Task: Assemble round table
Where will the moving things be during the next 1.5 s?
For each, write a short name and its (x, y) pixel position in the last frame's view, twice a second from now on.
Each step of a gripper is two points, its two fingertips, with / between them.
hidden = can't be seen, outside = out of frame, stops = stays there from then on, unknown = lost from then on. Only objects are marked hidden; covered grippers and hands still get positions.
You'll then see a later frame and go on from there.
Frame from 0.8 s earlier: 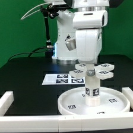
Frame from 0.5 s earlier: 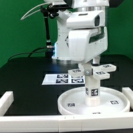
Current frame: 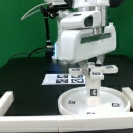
gripper: (88, 74)/(98, 71) (86, 74)/(99, 71) (83, 65)/(103, 62) (83, 66)/(103, 62)

